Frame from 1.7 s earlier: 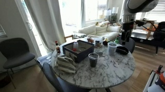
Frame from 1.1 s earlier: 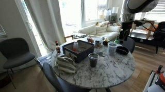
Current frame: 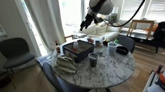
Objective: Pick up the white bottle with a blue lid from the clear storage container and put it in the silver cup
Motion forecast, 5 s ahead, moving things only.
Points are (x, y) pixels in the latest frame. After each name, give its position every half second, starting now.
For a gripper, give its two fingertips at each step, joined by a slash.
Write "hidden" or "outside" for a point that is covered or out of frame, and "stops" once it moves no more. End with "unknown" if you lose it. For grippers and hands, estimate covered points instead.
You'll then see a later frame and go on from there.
white bottle with blue lid: (76, 46) (76, 46) (76, 46) (76, 46) (76, 46) (76, 46) (76, 46) (76, 46) (75, 44) (76, 41) (81, 35)
gripper: (85, 29)/(81, 30) (84, 28)/(80, 30) (84, 30)/(80, 32) (80, 41)/(75, 44) (76, 41)/(70, 43) (77, 40)/(71, 42) (79, 40)/(73, 42) (77, 41)/(73, 42) (77, 41)/(75, 42) (76, 36)/(74, 37) (81, 30)/(79, 31)

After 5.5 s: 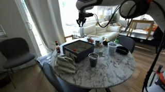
white bottle with blue lid: (82, 31) (90, 25) (98, 25) (105, 27) (110, 31) (111, 34) (113, 35) (114, 38) (113, 40) (112, 44) (112, 48)
gripper: (83, 26)/(80, 27) (91, 19)/(89, 19) (99, 19)/(96, 20) (106, 22)/(104, 22) (112, 26)/(110, 27) (113, 28)/(110, 29) (115, 29)/(112, 30) (116, 34)/(113, 34) (114, 34)/(112, 34) (114, 36)/(112, 36) (116, 35)/(111, 36)

